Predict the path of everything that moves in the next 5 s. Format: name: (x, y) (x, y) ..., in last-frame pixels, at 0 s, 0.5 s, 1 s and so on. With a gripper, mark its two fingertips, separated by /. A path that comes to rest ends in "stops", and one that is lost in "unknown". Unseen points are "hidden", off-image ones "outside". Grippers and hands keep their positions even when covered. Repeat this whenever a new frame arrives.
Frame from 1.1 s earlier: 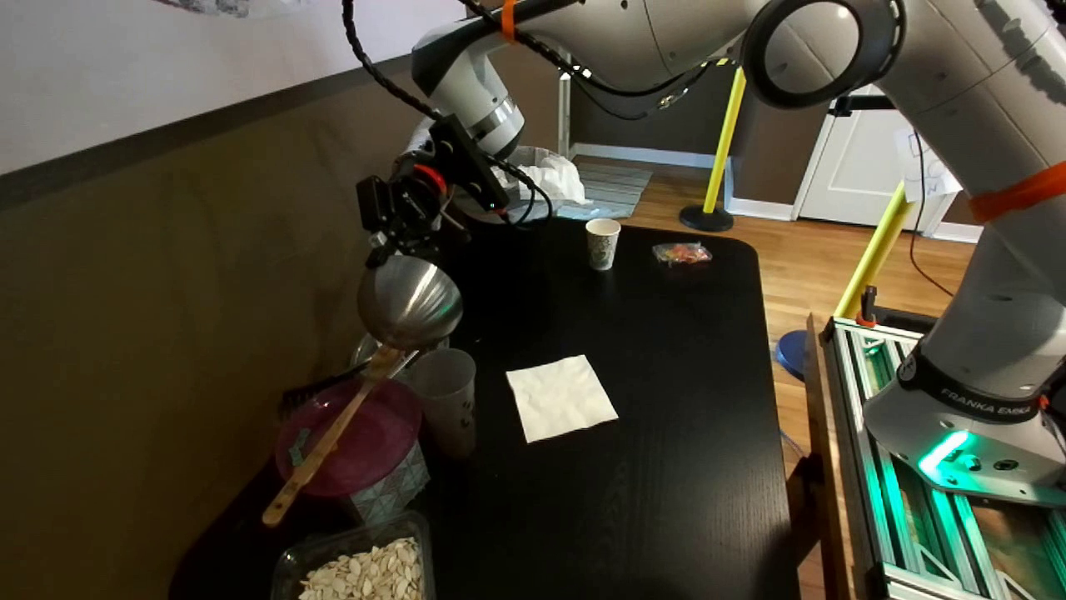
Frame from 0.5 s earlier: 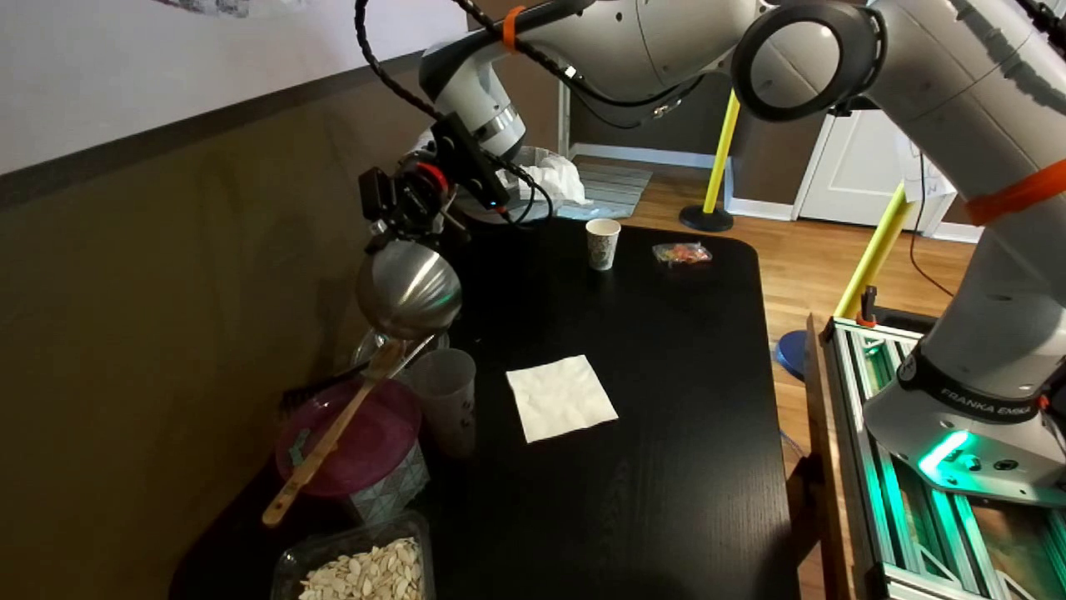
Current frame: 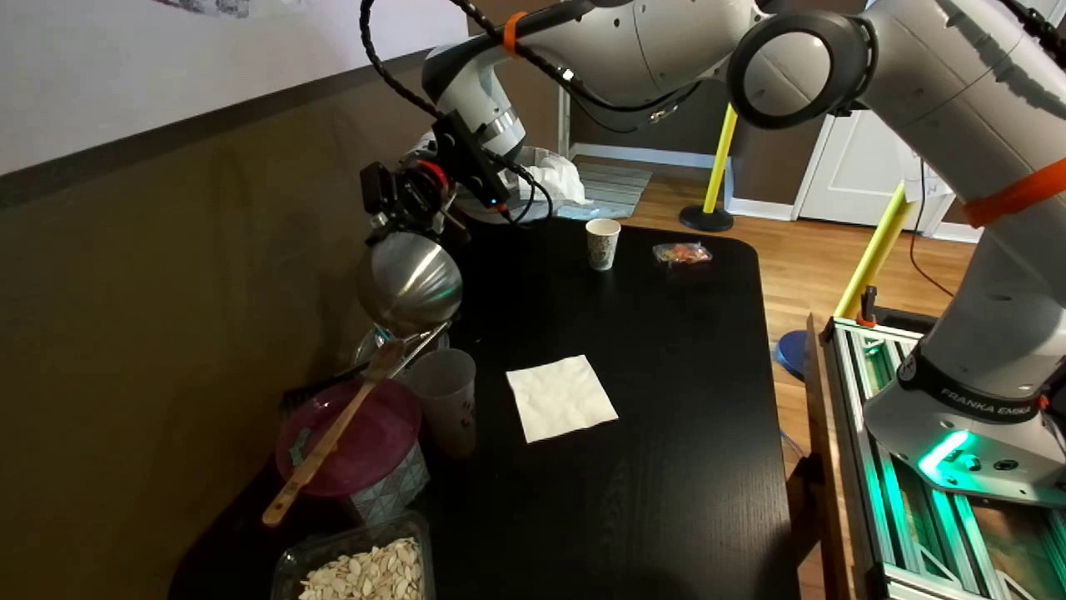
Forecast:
stainless steel bowl: (408, 282) (405, 276) (403, 272) (413, 260) (422, 248) (450, 225) (489, 248) (515, 263) (536, 271) (549, 277) (546, 280)
gripper: (381, 250)/(380, 248) (376, 242)/(375, 241) (376, 238)/(374, 237) (388, 220)/(387, 219) (402, 217)/(402, 216) (434, 208)/(433, 208) (483, 245)/(482, 245) (484, 243)/(484, 243) (523, 271)/(522, 271) (530, 286)/(529, 287) (530, 291)/(529, 292)

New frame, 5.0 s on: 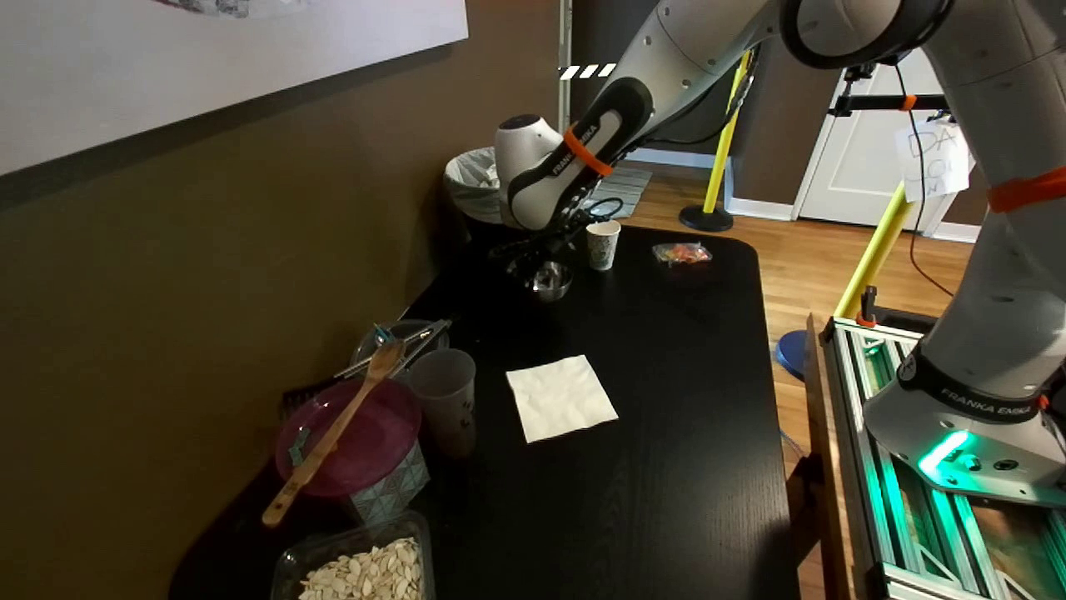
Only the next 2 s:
gripper: (530, 291)/(529, 292) (526, 298)/(525, 299) (524, 290)/(516, 299) (531, 276)/(514, 300) (545, 282)/(533, 314)

